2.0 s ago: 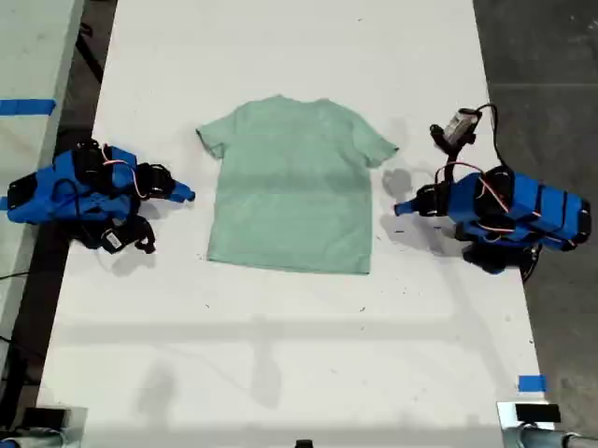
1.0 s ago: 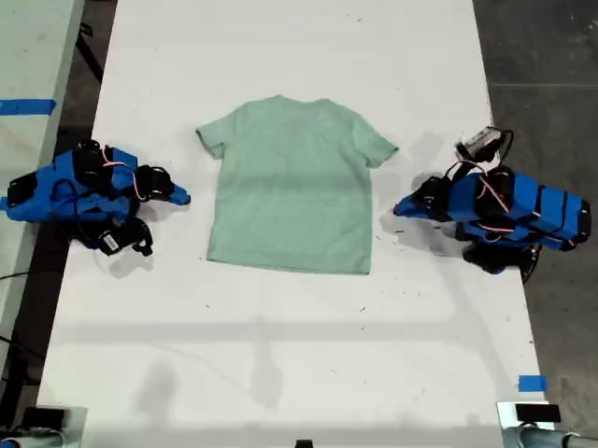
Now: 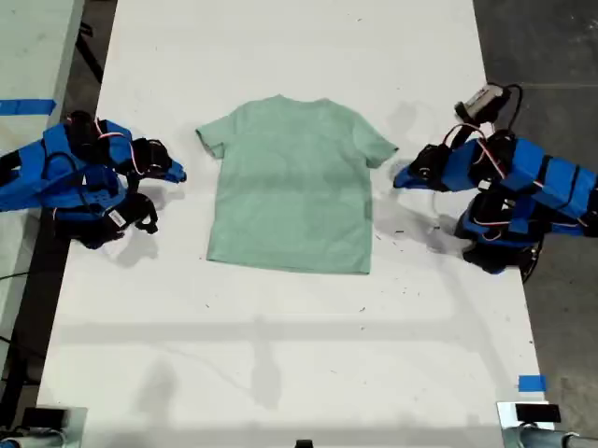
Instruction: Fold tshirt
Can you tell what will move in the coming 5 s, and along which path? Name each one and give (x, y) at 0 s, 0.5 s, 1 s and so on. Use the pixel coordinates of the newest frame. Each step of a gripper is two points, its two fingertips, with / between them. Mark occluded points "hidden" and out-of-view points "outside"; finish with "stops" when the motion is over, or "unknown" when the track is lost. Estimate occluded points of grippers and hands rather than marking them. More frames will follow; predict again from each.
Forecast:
mint green t-shirt: (293, 184) (293, 184) (293, 184) (293, 184) (293, 184) (299, 186) (307, 186) (297, 189) stops
left gripper: (184, 177)/(180, 179) (177, 150)/(172, 152) (169, 122)/(164, 125) (170, 123)/(166, 125) (172, 123)/(167, 126) (172, 123)/(168, 126) (174, 125)/(169, 128) (174, 126)/(169, 129) (175, 126)/(170, 129) (180, 128)/(171, 131) (245, 112)/(195, 121)
right gripper: (393, 184)/(396, 187) (394, 148)/(398, 151) (395, 113)/(400, 116) (383, 127)/(399, 131) (371, 140)/(398, 145) (381, 146)/(388, 149) (387, 136)/(392, 137) (341, 132)/(345, 133) (294, 141)/(330, 149) (334, 133)/(372, 143) (353, 147)/(391, 158)

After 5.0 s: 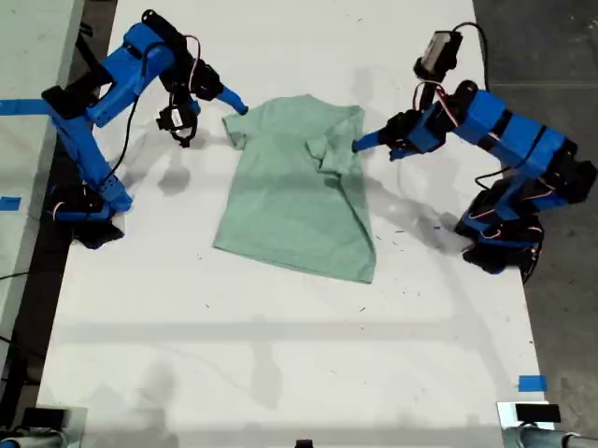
mint green t-shirt: (297, 190) (297, 190) (297, 190) (295, 190) (281, 182) (279, 182) (287, 186) stops
left gripper: (245, 112)/(195, 121) (251, 113)/(204, 122) (254, 121)/(213, 129) (245, 132)/(222, 135) (221, 133)/(216, 135) (224, 120)/(218, 123) (263, 126)/(258, 128) (296, 140)/(261, 136) (265, 150)/(222, 143) (255, 168)/(212, 162) (252, 184)/(209, 177)
right gripper: (353, 147)/(391, 158) (356, 149)/(393, 159) (360, 151)/(396, 162) (368, 152)/(404, 164) (370, 155)/(406, 167) (371, 157)/(406, 169) (371, 159)/(406, 171) (370, 159)/(405, 171) (365, 169)/(401, 178) (359, 191)/(393, 195) (353, 211)/(384, 211)

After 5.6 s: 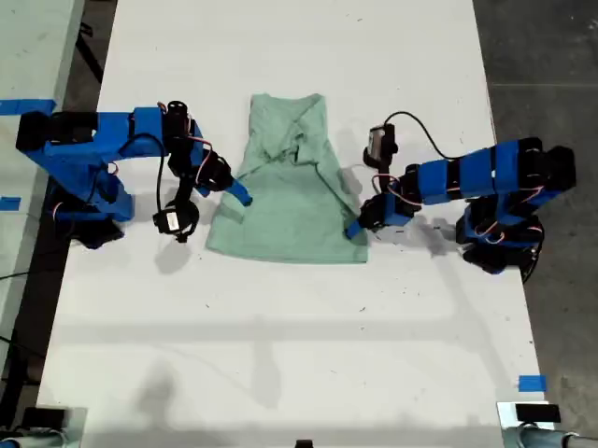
mint green t-shirt: (288, 188) (292, 187) (295, 188) (294, 188) (286, 186) (283, 186) (283, 186) (283, 186) (281, 186) (274, 187) (275, 187)
left gripper: (249, 203)/(206, 195) (248, 203)/(206, 195) (246, 204)/(204, 196) (245, 204)/(203, 196) (243, 204)/(201, 196) (242, 204)/(200, 196) (243, 204)/(202, 197) (239, 221)/(203, 216) (236, 226)/(212, 223) (218, 220)/(212, 220) (226, 214)/(221, 214)
right gripper: (346, 235)/(374, 230) (360, 231)/(369, 230) (364, 231)/(369, 229) (348, 224)/(353, 224) (303, 228)/(312, 227) (281, 232)/(308, 230) (294, 221)/(328, 220) (298, 220)/(333, 220) (301, 221)/(336, 220) stops

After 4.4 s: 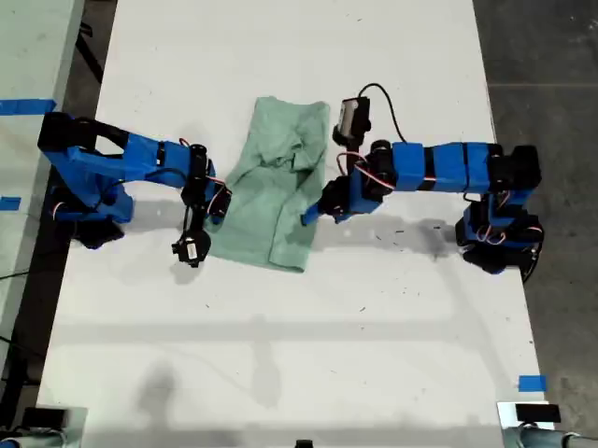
mint green t-shirt: (274, 187) (274, 187) (278, 187) (281, 187) (285, 187) (287, 187) (287, 187) (287, 187) (287, 187) (288, 190) (291, 206)
left gripper: (218, 222)/(212, 221) (220, 214)/(214, 214) (253, 217)/(248, 217) (261, 224)/(249, 221) (270, 231)/(251, 224) (270, 231)/(242, 222) (270, 235)/(235, 226) (267, 242)/(235, 234) (270, 249)/(245, 245) (263, 252)/(254, 251) (255, 257)/(249, 256)
right gripper: (302, 222)/(336, 221) (302, 222)/(336, 221) (305, 221)/(337, 221) (306, 221)/(339, 221) (308, 220)/(340, 221) (306, 224)/(339, 224) (299, 233)/(333, 231) (295, 243)/(327, 240) (295, 252)/(318, 249) (304, 255)/(311, 253) (310, 266)/(315, 264)

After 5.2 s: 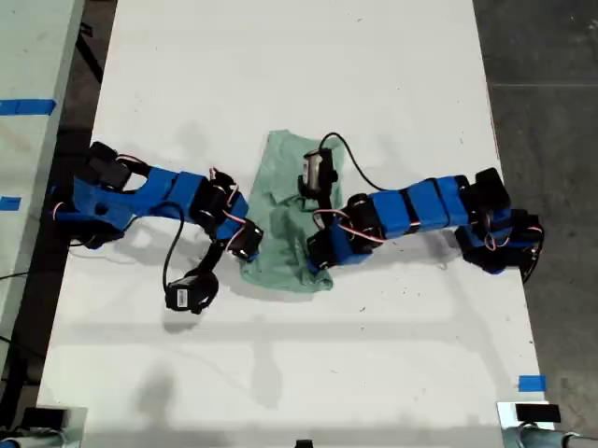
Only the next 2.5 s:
mint green t-shirt: (292, 213) (295, 195) (298, 178) (299, 171) stops
left gripper: (252, 259)/(248, 259) (260, 210)/(254, 210) (268, 161)/(260, 161) (258, 132)/(239, 133) (231, 135)/(204, 137) (193, 197)/(189, 199)
right gripper: (312, 270)/(317, 268) (316, 221)/(323, 220) (321, 173)/(328, 173) (340, 142)/(357, 147) (372, 142)/(394, 151) (401, 201)/(405, 203)

